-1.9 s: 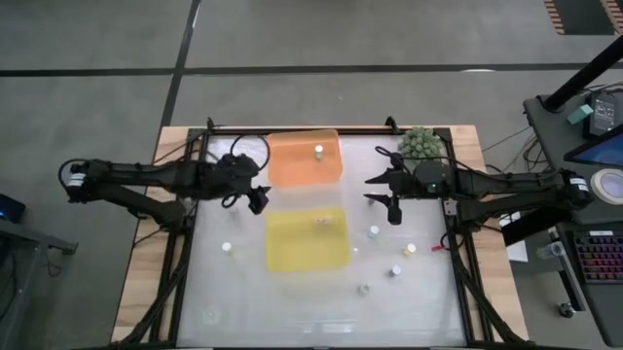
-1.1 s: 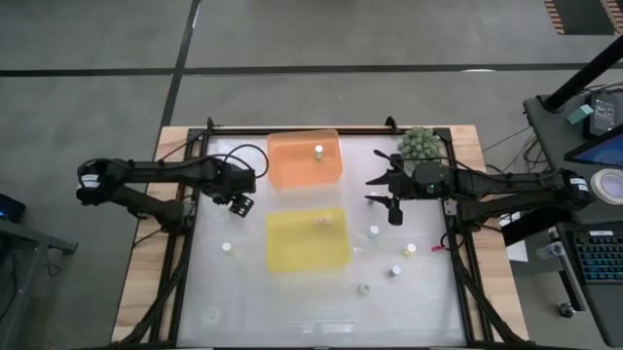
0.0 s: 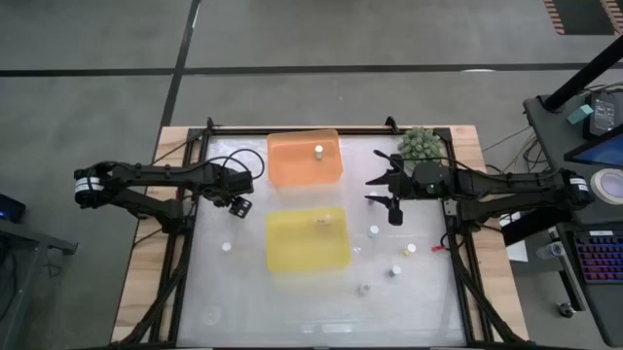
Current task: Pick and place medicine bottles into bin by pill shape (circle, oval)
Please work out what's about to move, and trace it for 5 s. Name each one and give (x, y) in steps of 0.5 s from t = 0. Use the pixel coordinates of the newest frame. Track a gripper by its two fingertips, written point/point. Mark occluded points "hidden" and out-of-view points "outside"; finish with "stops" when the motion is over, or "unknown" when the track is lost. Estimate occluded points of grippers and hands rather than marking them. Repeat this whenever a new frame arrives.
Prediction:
robot's left gripper: (224, 197)/(237, 205) (228, 199)/(233, 203) (243, 189)/(249, 193) (283, 208)/(288, 214) (298, 228)/(302, 235) (289, 228)/(292, 235) (283, 223)/(287, 230) (280, 222)/(285, 232) (279, 219)/(284, 230) (297, 212)/(297, 225) (313, 206)/(311, 219)

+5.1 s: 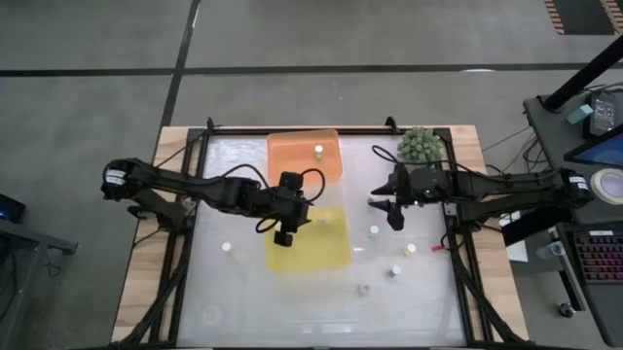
robot's left gripper: (314, 205)/(311, 218) (315, 186)/(315, 200) (290, 166)/(293, 179) (272, 162)/(276, 176) stops
robot's right gripper: (369, 203)/(370, 193) (371, 220)/(373, 213) (379, 223)/(385, 217) (377, 227)/(381, 216) (373, 236)/(372, 221) (371, 239)/(370, 224) (370, 238)/(369, 226) (370, 236)/(369, 229) (366, 228)/(366, 221) (341, 198)/(341, 191) (328, 161)/(327, 155)

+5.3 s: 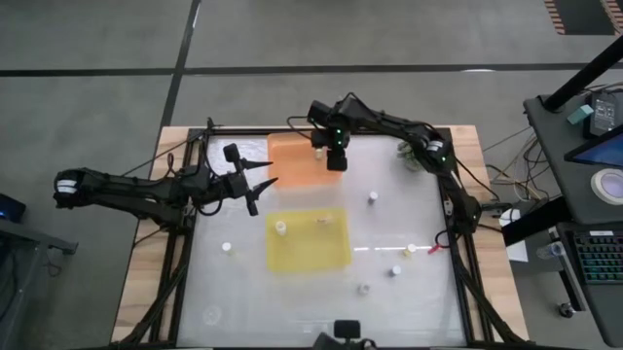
robot's right gripper: (330, 156)/(330, 150) (329, 157)/(329, 151) (329, 159)/(329, 152) (328, 160)/(328, 153) (329, 158)/(329, 147) (335, 168)/(337, 157) (350, 191)/(355, 181) (368, 191)/(378, 182) (366, 196)/(377, 188) (362, 198)/(373, 190) (364, 197)/(372, 191)

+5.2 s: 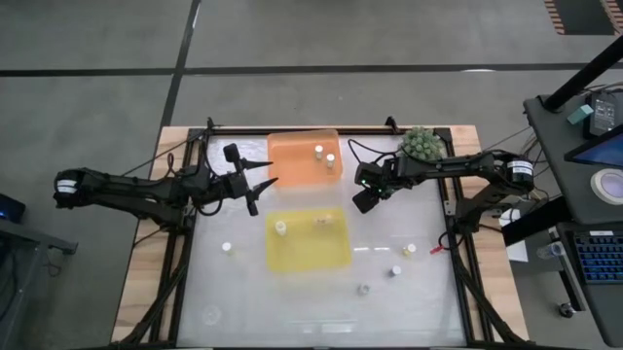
robot's right gripper: (364, 197)/(371, 192) (365, 196)/(370, 192) (355, 194)/(360, 189) (337, 214)/(340, 208) (324, 231)/(326, 224) (323, 236)/(325, 229) (323, 237)/(324, 230) (323, 237)/(324, 230) (322, 238)/(325, 225) (321, 232)/(322, 217) (328, 223)/(328, 207)

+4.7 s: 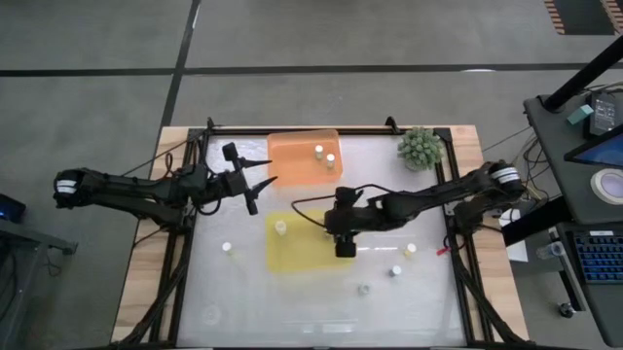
robot's left gripper: (271, 161)/(276, 174) (274, 162)/(278, 175) (283, 165)/(287, 178) (291, 161)/(296, 173) (308, 159)/(314, 171) (282, 197)/(290, 204) (232, 226)/(243, 232) (225, 235)/(236, 242) (220, 242)/(232, 250) (223, 245)/(233, 251) (226, 246)/(231, 250)
robot's right gripper: (323, 231)/(323, 216) (335, 215)/(335, 199) (352, 196)/(351, 180) (371, 193)/(371, 177) (392, 192)/(393, 175) stops

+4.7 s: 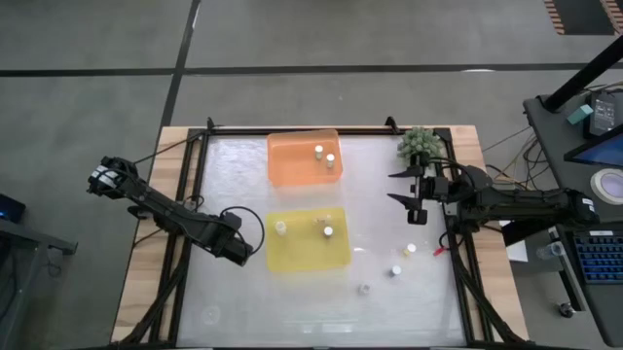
robot's left gripper: (224, 246)/(232, 251) (226, 247)/(231, 250) (236, 232)/(241, 236) (258, 184)/(262, 189) (280, 149)/(283, 154) (287, 140)/(288, 145) (284, 138)/(286, 143) (283, 140)/(285, 145) (279, 141)/(281, 146) (279, 138)/(282, 146) (288, 129)/(292, 139)
robot's right gripper: (392, 192)/(393, 175) (392, 192)/(393, 175) (392, 191)/(393, 174) (392, 190)/(393, 173) (387, 185)/(389, 168) (379, 182)/(381, 166) stops

